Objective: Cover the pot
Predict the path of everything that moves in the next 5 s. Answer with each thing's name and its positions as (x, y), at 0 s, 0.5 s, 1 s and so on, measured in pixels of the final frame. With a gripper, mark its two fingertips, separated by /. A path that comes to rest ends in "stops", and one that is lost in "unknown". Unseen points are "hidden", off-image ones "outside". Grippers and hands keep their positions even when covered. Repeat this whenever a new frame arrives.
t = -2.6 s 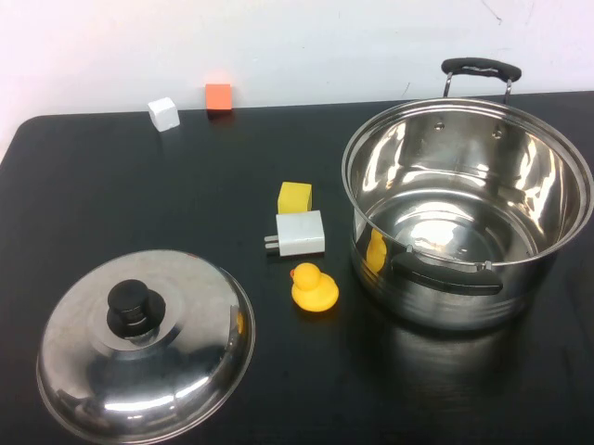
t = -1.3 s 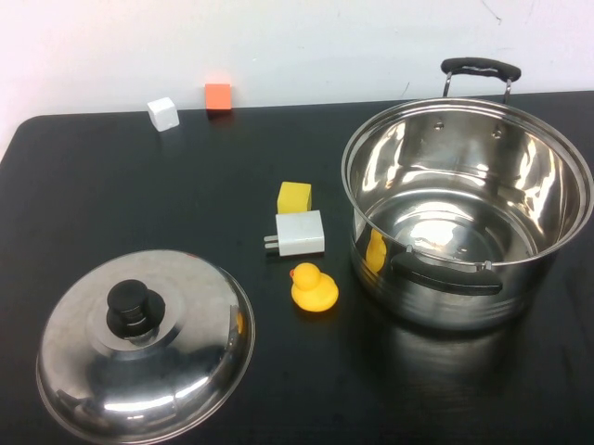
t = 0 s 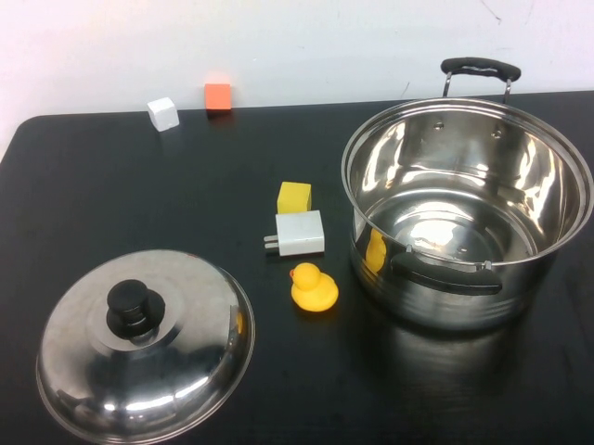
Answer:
steel lid with black knob: (146, 346) (146, 346) (145, 346) (144, 345) (143, 345) (206, 252) (286, 135) (418, 147) (473, 155) (475, 164) (458, 158)
steel pot with black handles: (465, 205) (465, 205) (465, 205) (465, 205) (465, 205) (465, 205) (465, 205) (465, 205) (465, 205) (464, 205) (447, 198)
robot's left gripper: outside (1, 214)/(5, 213) (82, 239)/(129, 242) (119, 259)/(163, 270) (137, 275)/(175, 291) (148, 228)/(175, 235) (306, 50)/(332, 59) (489, 52)/(516, 65) (512, 80)/(536, 99) (516, 98)/(539, 118) (514, 99)/(538, 116)

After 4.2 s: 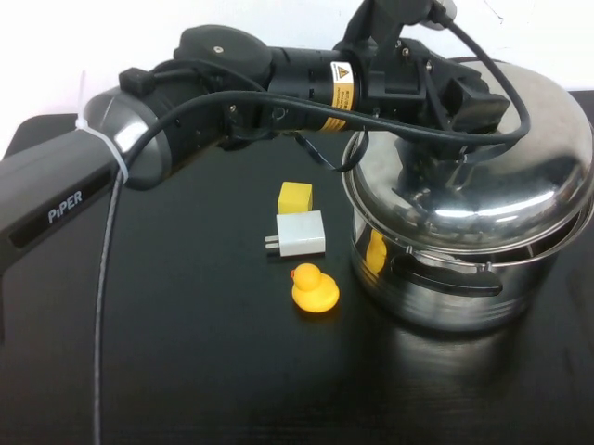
steel lid with black knob: (473, 158) (476, 168) (446, 152) (416, 137) (393, 118) (363, 68) (287, 15) (268, 47) (326, 140) (369, 145) (387, 142)
steel pot with black handles: (465, 205) (463, 205) (436, 194) (409, 182) (388, 173) (388, 173) (388, 173) (388, 173) (388, 174) (388, 177) (391, 179)
yellow cube: (294, 200) (294, 200) (288, 197) (281, 194) (276, 192) (276, 192) (276, 192) (276, 192) hidden (276, 192) (278, 193)
white plug charger: (298, 234) (298, 234) (286, 232) (274, 231) (265, 230) stops
robot's left gripper: (513, 83)/(537, 103) (516, 98)/(539, 118) (499, 96)/(522, 112) (469, 98)/(490, 112) (426, 41)/(449, 60) outside/(448, 5) outside (268, 6)/(304, 15) (358, 44)/(394, 48) (416, 77)/(449, 87) (423, 70)/(456, 79)

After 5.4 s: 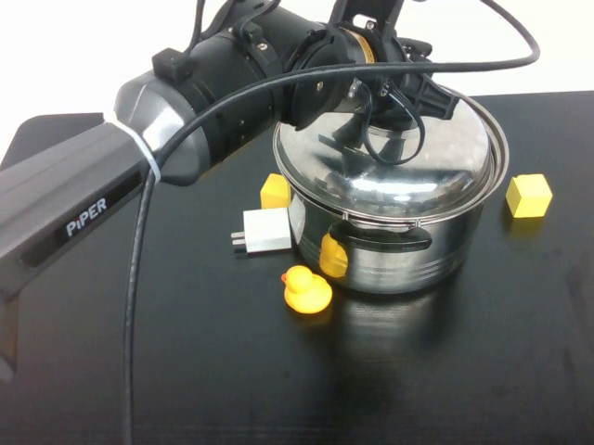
steel lid with black knob: (383, 146) (390, 145) (396, 144) (400, 140) (403, 136) (397, 139) (392, 141) (393, 144) stops
robot's left gripper: (421, 79)/(454, 88) (421, 92)/(454, 99) (431, 76)/(465, 83) (436, 70)/(469, 77) (438, 60)/(472, 66) (434, 74)/(466, 82) (422, 79)/(455, 90) (429, 89)/(462, 97) (428, 91)/(461, 98) outside outside

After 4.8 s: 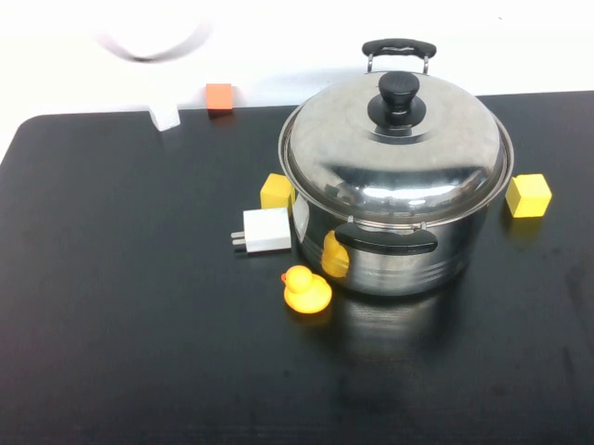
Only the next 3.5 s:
robot's left gripper: outside (46, 75)/(47, 75) (68, 337)/(68, 337) (67, 335)/(67, 335) outside outside outside outside

